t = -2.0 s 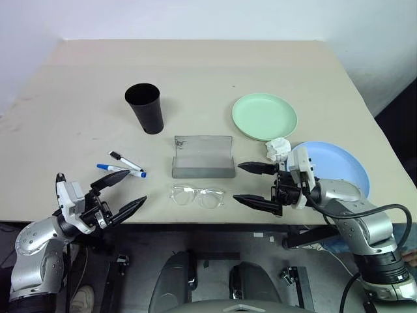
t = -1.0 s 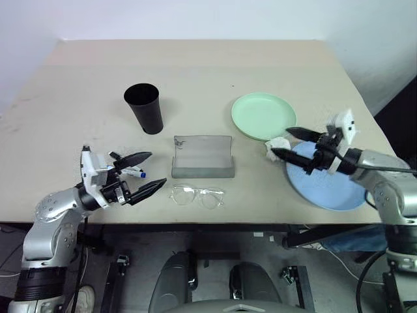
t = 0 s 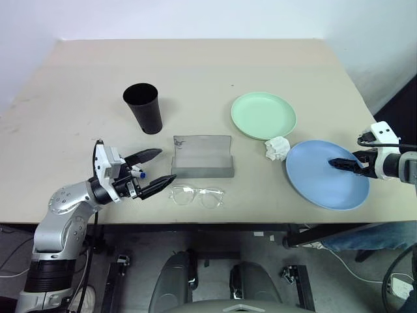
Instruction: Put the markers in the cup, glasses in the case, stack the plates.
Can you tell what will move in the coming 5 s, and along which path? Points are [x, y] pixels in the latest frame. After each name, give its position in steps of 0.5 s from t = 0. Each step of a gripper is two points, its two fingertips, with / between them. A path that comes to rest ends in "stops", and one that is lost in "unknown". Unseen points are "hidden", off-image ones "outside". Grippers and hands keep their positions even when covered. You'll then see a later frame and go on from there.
blue plate: [328, 175] [322, 168] [317, 163] [296, 105] [264, 102] [267, 108] [263, 112] stops
crumpled white tissue: [278, 149] [274, 147] [274, 147] [274, 147] [274, 147] [274, 147] [274, 147] [274, 147] [274, 147] [276, 144] [279, 138]
left gripper: [162, 150]/[177, 175] [164, 149]/[179, 173] [164, 148]/[179, 171] [167, 145]/[182, 170] [166, 145]/[182, 168] [165, 147]/[182, 171] [164, 149]/[180, 173] [160, 146]/[177, 170] [157, 151]/[172, 176] [155, 156]/[169, 180] [156, 151]/[171, 175]
right gripper: [349, 154]/[328, 162] [345, 155]/[341, 153] [343, 142]/[339, 140] [328, 87]/[325, 84] [296, 91]/[294, 87] [295, 98]/[292, 95] [291, 95]/[280, 92] [293, 104]/[274, 113] [286, 134]/[270, 143] [277, 141]/[265, 149] [275, 140]/[272, 142]

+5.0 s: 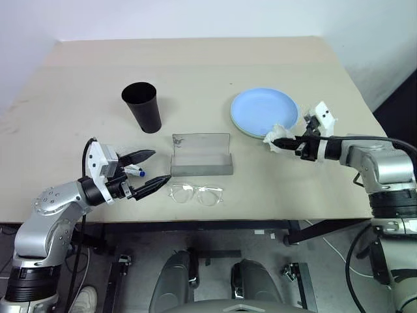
crumpled white tissue: [279, 138] [269, 102] [259, 108] [259, 108] [259, 108] [259, 108] [259, 108] [258, 108] [253, 108] stops
clear-framed glasses: [195, 194] [195, 194] [195, 194] [195, 194] [195, 194] [195, 194] [195, 196] [195, 197] [193, 197] [191, 185] [187, 143]
left gripper: [156, 151]/[171, 175] [156, 151]/[172, 175] [152, 153]/[167, 177] [149, 152]/[165, 175] [148, 152]/[165, 175] [149, 153]/[166, 176] [149, 155]/[166, 178] [149, 157]/[166, 179] [150, 160]/[166, 182] [150, 158]/[166, 180] [152, 154]/[168, 176]
right gripper: [275, 140]/[272, 142] [268, 104]/[263, 106] [268, 100]/[250, 108] [232, 118]/[224, 141] [207, 152]/[204, 179] [194, 179]/[191, 204] [193, 185]/[191, 204] [192, 192]/[192, 200] [191, 193]/[191, 198] [189, 181]/[190, 185] [185, 138]/[184, 143]

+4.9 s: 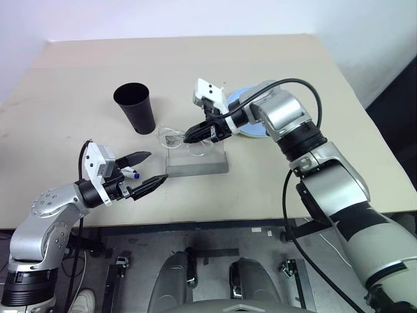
clear-framed glasses: [186, 142] [190, 150] [194, 157] [197, 162] [197, 161] [197, 158] [197, 159] [197, 161] [197, 164] [198, 167] [198, 169]
left gripper: [152, 153]/[168, 175] [150, 157]/[167, 179] [147, 162]/[164, 184] [143, 166]/[160, 187] [143, 167]/[159, 189] [143, 166]/[159, 188] [144, 162]/[161, 184] [150, 154]/[168, 176] [154, 150]/[172, 171] [154, 149]/[172, 170] [151, 152]/[168, 173]
right gripper: [184, 136]/[183, 142] [189, 147]/[189, 151] [194, 155]/[195, 160] [197, 158]/[198, 163] [195, 159]/[197, 168] [195, 156]/[196, 172] [193, 153]/[192, 170] [191, 153]/[190, 170] [190, 158]/[189, 176] [193, 164]/[191, 182] [196, 166]/[193, 183]

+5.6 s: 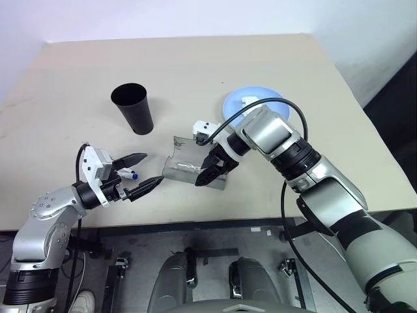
grey glasses case: [198, 163] [199, 163] [199, 163] [199, 163] [199, 163] [198, 164] [197, 167] [196, 173] stops
left gripper: [147, 155]/[164, 177] [145, 155]/[161, 176] [146, 151]/[164, 171] [144, 153]/[162, 174] [139, 155]/[157, 175] [138, 153]/[157, 173] [139, 151]/[158, 171] [138, 154]/[157, 173] [130, 156]/[149, 175] [95, 171]/[116, 185] [99, 160]/[112, 182]
right gripper: [201, 169]/[195, 185] [194, 142]/[188, 158] [203, 119]/[203, 122] [212, 132]/[211, 135] [207, 136]/[206, 138] [208, 135]/[207, 138] [208, 148]/[207, 151] [202, 167]/[201, 170] [200, 164]/[199, 167] [199, 149]/[199, 152] [201, 144]/[200, 147]

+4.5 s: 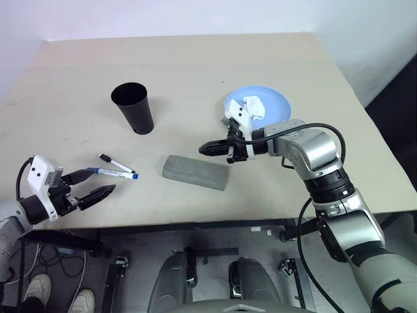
blue-capped marker: [113, 172] [113, 172] [113, 172] [112, 174] [108, 181] [116, 162] [125, 120] [124, 67] [118, 39] [123, 52] [130, 69]
left gripper: [95, 171]/[116, 185] [99, 160]/[112, 182] [107, 152]/[112, 179] [115, 163]/[113, 187] [111, 177]/[111, 184] [118, 159]/[119, 165] [124, 119]/[128, 124] [122, 67]/[129, 71] [114, 39]/[123, 41] [120, 49]/[128, 51] [123, 53]/[135, 58]
right gripper: [199, 149]/[199, 152] [201, 144]/[200, 147] [203, 140]/[203, 143] [207, 140]/[206, 144] [209, 141]/[208, 144] [206, 141]/[206, 145] [202, 142]/[202, 145] [201, 140]/[200, 143] [202, 137]/[202, 141] stops

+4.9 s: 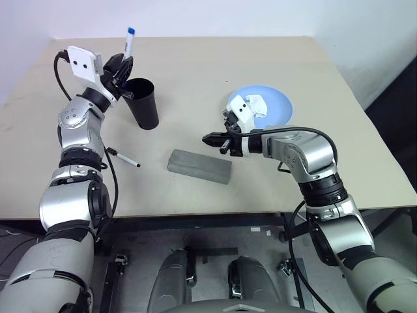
blue plate: [258, 109] [258, 109] [259, 108] [261, 106] [261, 106] [261, 106] [261, 106] [265, 106] stops
crumpled white tissue: [255, 106] [255, 106] [255, 106] [255, 106] [256, 105] [257, 104] [257, 104] [261, 103] stops
grey glasses case: [199, 167] [199, 167] [199, 167] [199, 167] [199, 167] [202, 166] [202, 166] [205, 164] [207, 163] [207, 163] [208, 160]
blue-capped marker: [127, 59] [143, 108] [142, 108] [141, 108] [142, 106] [145, 104] [145, 104] [148, 103] [154, 102] stops
black-capped marker: [123, 157] [123, 157] [121, 158] [120, 159] [120, 157] [123, 156] [132, 148] [138, 145] [143, 142] [140, 142] [143, 140]
left gripper: [124, 53]/[133, 57] [121, 52]/[145, 61] [114, 91]/[129, 108] [108, 129]/[114, 154] [120, 145]/[116, 169] [120, 155]/[108, 178] [131, 144]/[122, 167] [136, 138]/[128, 158] [139, 136]/[132, 153] [144, 135]/[140, 152] [143, 138]/[140, 143]
right gripper: [203, 138]/[202, 141] [203, 137]/[202, 140] [202, 139]/[202, 142] [202, 142]/[201, 144] [206, 145]/[206, 148] [210, 148]/[210, 151] [213, 147]/[212, 150] [214, 146]/[213, 149] stops

